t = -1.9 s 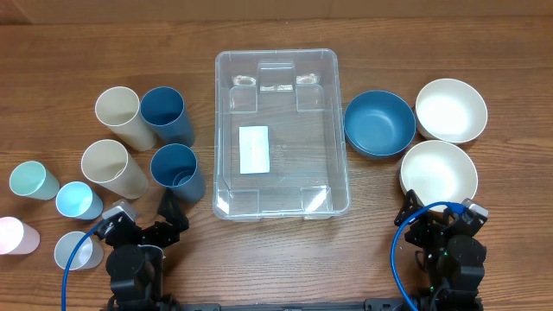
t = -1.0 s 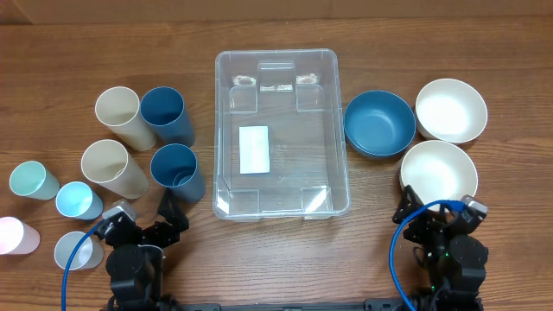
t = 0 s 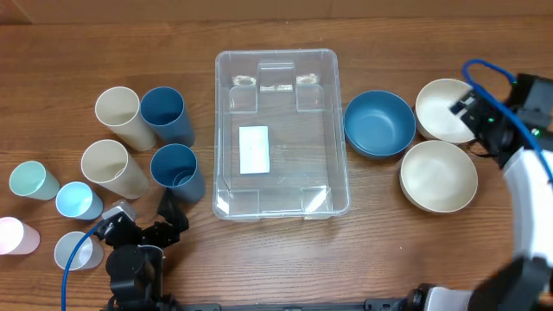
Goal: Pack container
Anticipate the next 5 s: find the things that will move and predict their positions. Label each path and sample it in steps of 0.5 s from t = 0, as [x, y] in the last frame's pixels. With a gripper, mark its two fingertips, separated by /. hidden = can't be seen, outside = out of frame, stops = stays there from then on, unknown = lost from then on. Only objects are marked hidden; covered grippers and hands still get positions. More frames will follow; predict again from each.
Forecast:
cream bowl: [451, 111] [460, 88] [468, 66] [430, 68] [360, 86] [290, 103] [262, 111] [262, 111] [262, 109] [260, 102] [261, 107]
cream bowl: [438, 176] [438, 179] [438, 181] [438, 182] [438, 182] [438, 182] [438, 182] [430, 173] [372, 106] [257, 117] [260, 112]
robot's right gripper: [459, 102]/[487, 135] [464, 122]/[480, 149] [468, 140]/[468, 140] [337, 92]/[337, 92] [289, 108]/[296, 109] [383, 86]/[418, 104] [463, 185]/[485, 223] [444, 225]/[445, 227] [357, 116]/[358, 116] [290, 119]/[290, 119] [284, 103]/[297, 105]

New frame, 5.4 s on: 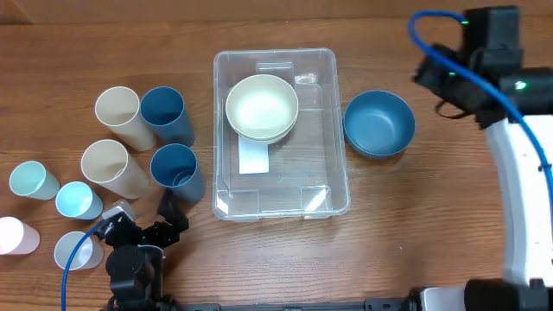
blue bowl: [379, 124] [383, 126] [360, 70] [257, 104] stops
small pink cup: [15, 236] [15, 236] [15, 236] [15, 236] [15, 236] [15, 236] [15, 236] hidden [46, 218] [124, 172] [203, 126]
robot's left gripper: [132, 209]/[168, 190] [132, 209]/[168, 190] [132, 209]/[168, 190] [132, 209]/[168, 190] [132, 209]/[168, 190] [143, 196]/[181, 187] [39, 170]/[97, 137] outside outside [16, 253]/[18, 247] [10, 136]/[11, 134]
robot's right gripper: [415, 68]/[441, 83] [400, 144]/[413, 157] [418, 86]/[418, 87] [284, 107]/[297, 109] [476, 66]/[502, 104] [502, 77]/[523, 122] stops

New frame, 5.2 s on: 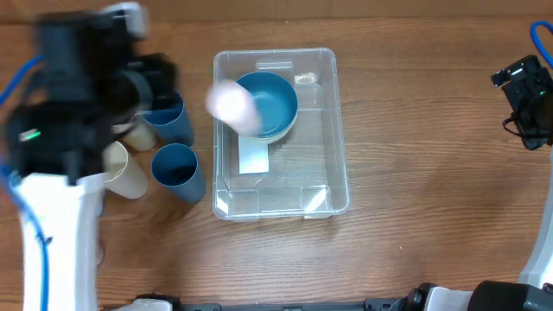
small pink cup: [234, 108] [251, 109] [255, 119] [255, 123] [254, 122] [251, 119] [257, 115] [264, 109] [298, 101] [310, 86] [311, 90]
robot's left gripper: [172, 69]/[175, 69] [260, 89]/[276, 91] [252, 106]/[267, 107] [227, 99]/[244, 112] [240, 118]/[255, 132] [254, 120]/[271, 132] [234, 105]/[252, 114] [249, 101]/[249, 101] [272, 83]/[272, 84] [303, 77]/[303, 77] [282, 80]/[296, 81]

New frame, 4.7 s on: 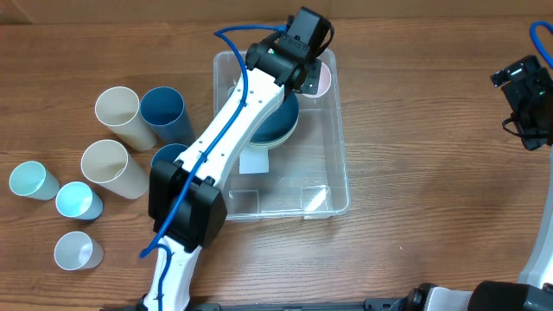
small pink cup: [313, 80] [310, 94] [309, 95] [309, 95] [307, 93] [302, 87] stops
small mint green cup: [34, 181] [34, 181] [34, 181] [34, 181] [34, 181] [34, 181] [34, 181] [34, 181] [49, 174] [161, 127] [273, 80]
robot's left gripper: [297, 75]/[297, 75] [278, 67]/[297, 69] [262, 52]/[283, 58] [292, 84]/[307, 94] [284, 79]/[299, 90] [261, 77]/[284, 86] [104, 94]/[149, 80] [6, 213]/[32, 170] [18, 216]/[33, 190] [7, 179]/[8, 179] [251, 38]/[251, 38]

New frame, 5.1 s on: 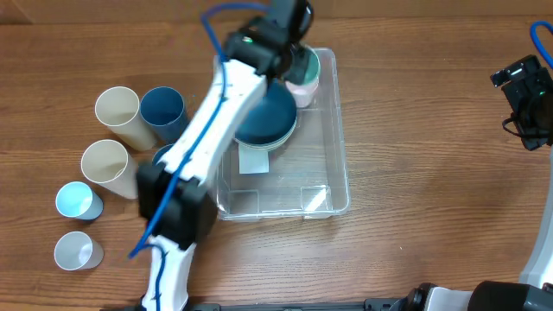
small mint green cup: [302, 67] [306, 79] [302, 82] stops
small light blue cup: [79, 200] [79, 200] [79, 200] [79, 200] [79, 200] [77, 196] [63, 166] [145, 94] [291, 71] [304, 79] [304, 79]
robot's left gripper: [289, 60]/[289, 60] [291, 72]/[298, 74] [167, 32]/[204, 29] [26, 185]/[58, 153] [49, 221]/[69, 194] [58, 209]/[62, 204] [61, 202]/[61, 202] [90, 73]/[90, 73] [290, 68]/[290, 68] [235, 51]/[273, 57] [60, 166]/[100, 140]

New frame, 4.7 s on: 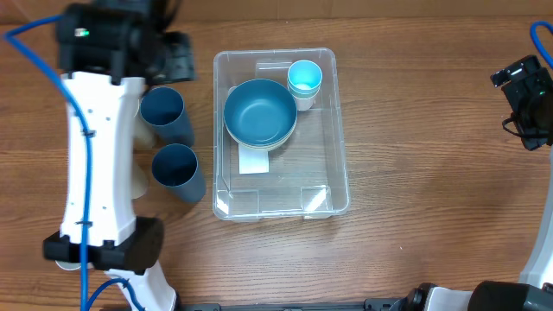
small grey cup: [79, 251] [79, 251] [79, 251] [76, 252] [78, 251] [31, 179] [227, 99] [278, 73] [302, 72] stops
robot's left gripper: [148, 72]/[188, 66] [29, 241]/[58, 190] [79, 282]/[90, 244] [74, 289]/[81, 246] [82, 289]/[84, 263] [32, 226]/[32, 226] [212, 87]/[212, 87] [276, 49]/[276, 49] [268, 44]/[298, 58] [177, 59]/[231, 63] [15, 136]/[73, 102]

